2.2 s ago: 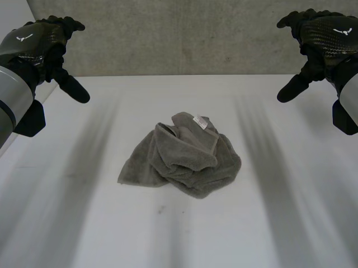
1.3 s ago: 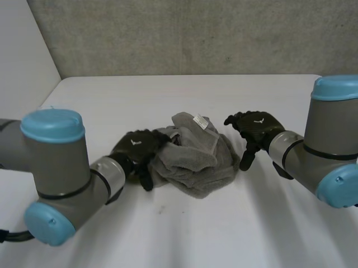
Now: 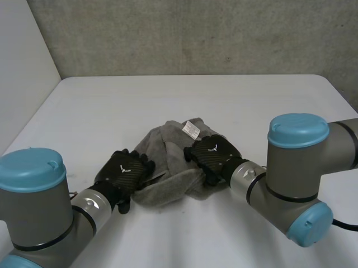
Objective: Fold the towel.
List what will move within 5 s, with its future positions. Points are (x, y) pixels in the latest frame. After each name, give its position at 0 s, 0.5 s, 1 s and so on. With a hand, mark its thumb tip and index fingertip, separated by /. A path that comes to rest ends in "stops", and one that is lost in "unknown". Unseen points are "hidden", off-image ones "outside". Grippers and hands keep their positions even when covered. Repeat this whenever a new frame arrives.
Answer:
gray towel: (178, 164) (172, 113) (177, 130) (186, 175) (184, 177) (183, 178) (184, 176) (179, 167) (168, 152) (164, 152) (164, 152)
left hand: (124, 211)/(153, 166) (114, 89)/(123, 64) (122, 114)/(132, 74) (137, 195)/(155, 135) (129, 169)/(153, 121) (128, 158)/(154, 119) (134, 161)/(155, 133) (129, 170)/(145, 150) (117, 185)/(126, 166) (113, 191)/(126, 139) (108, 177)/(136, 138)
right hand: (210, 183)/(187, 157) (226, 80)/(216, 57) (250, 107)/(240, 86) (270, 187)/(256, 171) (266, 197)/(249, 166) (267, 202)/(251, 171) (270, 193)/(257, 171) (266, 179)/(254, 161) (258, 168)/(246, 152) (259, 179)/(246, 163) (259, 183)/(246, 166)

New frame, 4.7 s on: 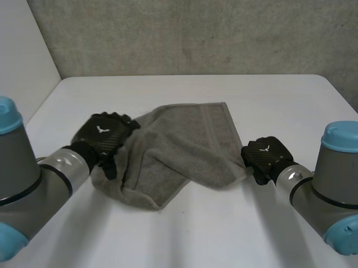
gray towel: (164, 152) (164, 152) (169, 144) (177, 135) (185, 127) (191, 133) (190, 147) (190, 147) (192, 146) (194, 145) (192, 150)
left hand: (112, 176)/(138, 126) (104, 178)/(133, 150) (96, 131)/(118, 103) (94, 129)/(111, 107) (92, 127)/(104, 111) (91, 154)/(100, 141) (102, 166)/(117, 131) (108, 188)/(131, 155) (107, 184)/(128, 156) (104, 171)/(123, 146) (92, 168)/(108, 146)
right hand: (260, 181)/(247, 165) (259, 184)/(246, 167) (274, 146)/(263, 132) (285, 138)/(274, 125) (295, 130)/(284, 119) (303, 153)/(293, 143) (302, 188)/(291, 176) (301, 192)/(290, 179) (302, 187)/(292, 175) (304, 181)/(293, 169) (310, 165)/(298, 154)

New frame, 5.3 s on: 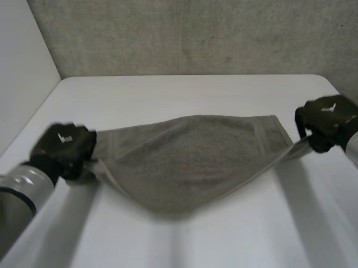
gray towel: (188, 160) (191, 175) (191, 175) (181, 161) (175, 153) (190, 176) (190, 176) (191, 175) (191, 175) (194, 169) (196, 169)
left hand: (77, 175)/(91, 156) (87, 212)/(108, 168) (96, 206)/(117, 176) (75, 172)/(93, 145) (58, 142)/(71, 118) (82, 158)/(92, 143) (86, 164)/(96, 148) (86, 166)/(97, 150) (87, 169)/(97, 152) (89, 175)/(100, 156) (92, 177)/(103, 157)
right hand: (317, 148)/(303, 137) (303, 183)/(290, 172) (301, 187)/(288, 177) (324, 145)/(312, 137) (338, 113)/(325, 107) (293, 165)/(280, 155) (278, 205)/(251, 170) (270, 214)/(248, 188) (262, 223)/(245, 207) (304, 197)/(285, 175) (307, 194)/(290, 172)

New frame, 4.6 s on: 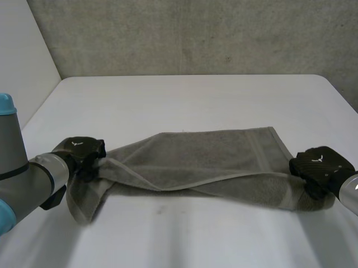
gray towel: (196, 169) (196, 169) (196, 152) (196, 63) (185, 140) (191, 147) (199, 159) (197, 154) (196, 149) stops
left hand: (91, 177)/(102, 157) (93, 177)/(103, 157) (93, 156)/(102, 136) (83, 53)/(86, 34) (105, 169)/(112, 154) (91, 194)/(101, 178) (67, 200)/(87, 165) (83, 175)/(98, 135) (99, 151)/(110, 105) (103, 153)/(110, 102) (102, 166)/(107, 112)
right hand: (312, 195)/(294, 172) (306, 194)/(290, 172) (304, 171)/(290, 150) (316, 63)/(308, 41) (286, 177)/(274, 164) (317, 179)/(303, 167) (341, 176)/(322, 162) (323, 155)/(305, 127) (305, 133)/(289, 91) (300, 148)/(287, 112) (304, 170)/(293, 149)

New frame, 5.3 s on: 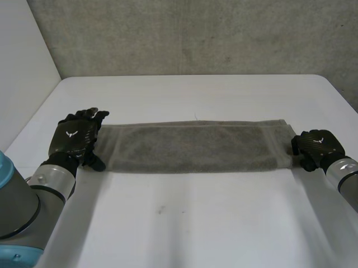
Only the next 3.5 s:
gray towel: (196, 147) (203, 148) (221, 151) (241, 156) (214, 157) (207, 157) (207, 155) (181, 156)
left hand: (102, 168)/(107, 113) (102, 170)/(108, 115) (102, 169)/(107, 115) (101, 168)/(106, 113) (102, 169)/(107, 114) (103, 170)/(109, 115) (109, 171)/(116, 116) (102, 148)/(107, 87)
right hand: (306, 167)/(295, 153) (317, 165)/(307, 151) (346, 164)/(336, 150) (331, 122)/(322, 104) (194, 180)/(174, 158) (242, 178)/(222, 131) (270, 162)/(258, 145) (166, 195)/(140, 172)

